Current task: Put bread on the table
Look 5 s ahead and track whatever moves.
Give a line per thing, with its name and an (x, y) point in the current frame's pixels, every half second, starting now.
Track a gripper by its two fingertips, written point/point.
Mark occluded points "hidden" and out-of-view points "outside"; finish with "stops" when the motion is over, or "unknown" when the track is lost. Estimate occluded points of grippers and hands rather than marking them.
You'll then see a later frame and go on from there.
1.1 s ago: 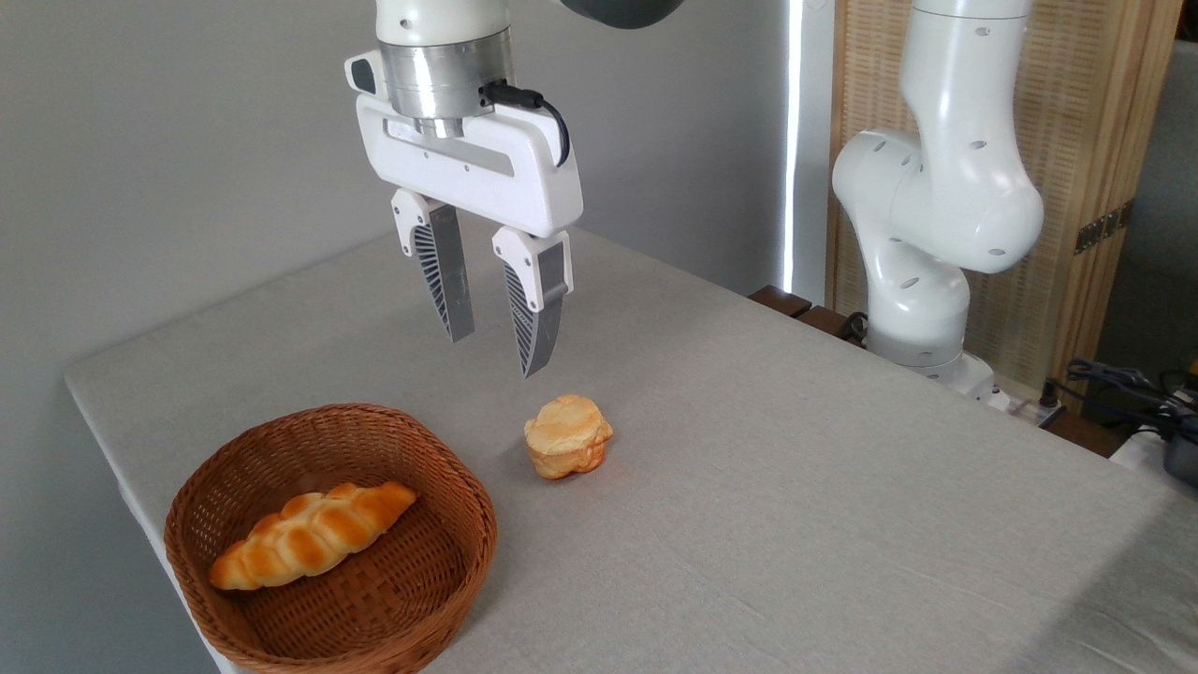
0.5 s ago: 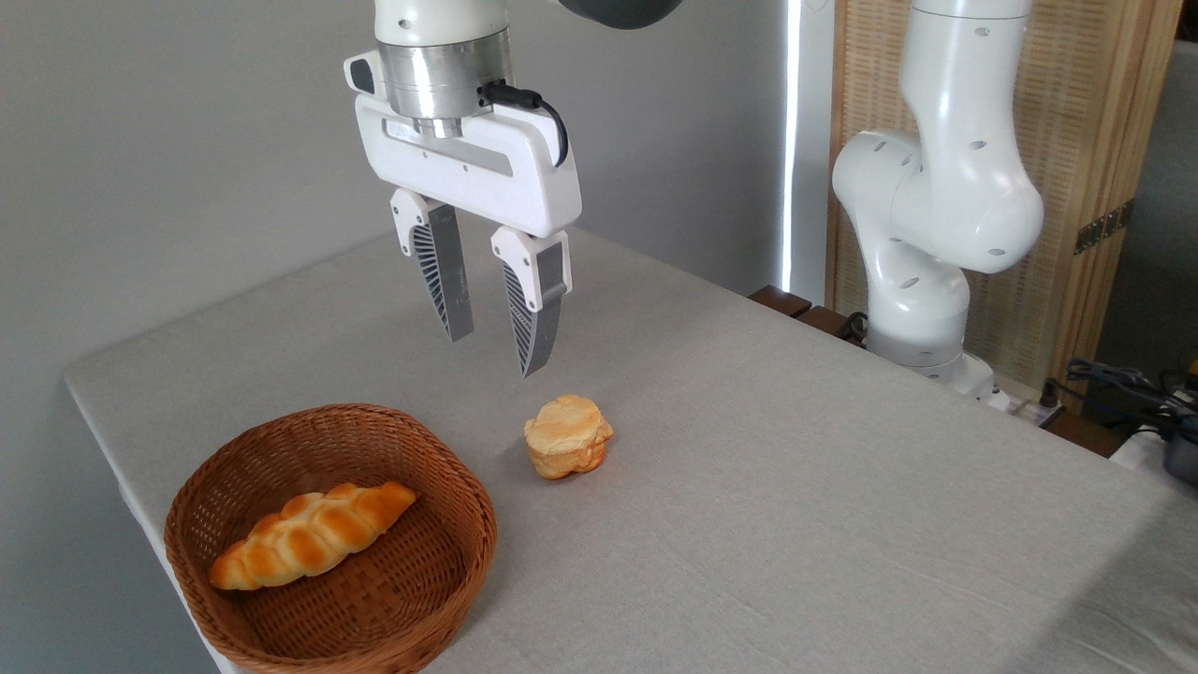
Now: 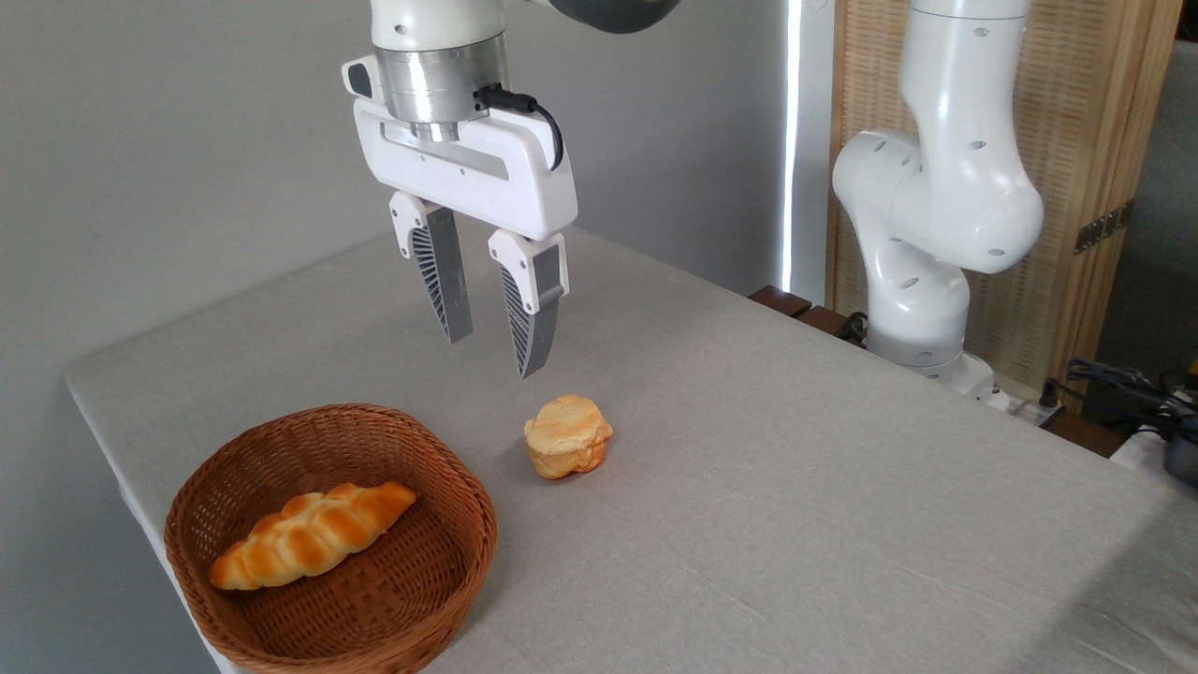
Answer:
long braided bread: (311, 534) (311, 534) (311, 534) (311, 534) (311, 534) (311, 534) (309, 534) (292, 517) (365, 433) (463, 392) (522, 367)
robot gripper: (461, 339)/(532, 374) (461, 339)/(532, 374) (389, 352)/(451, 393) (328, 406)/(378, 455) (312, 477)/(357, 525) (320, 498)/(357, 547) (320, 509)/(348, 537) (311, 481)/(329, 504) (376, 391)/(402, 412) (466, 356)/(495, 376) (520, 335)/(550, 354)

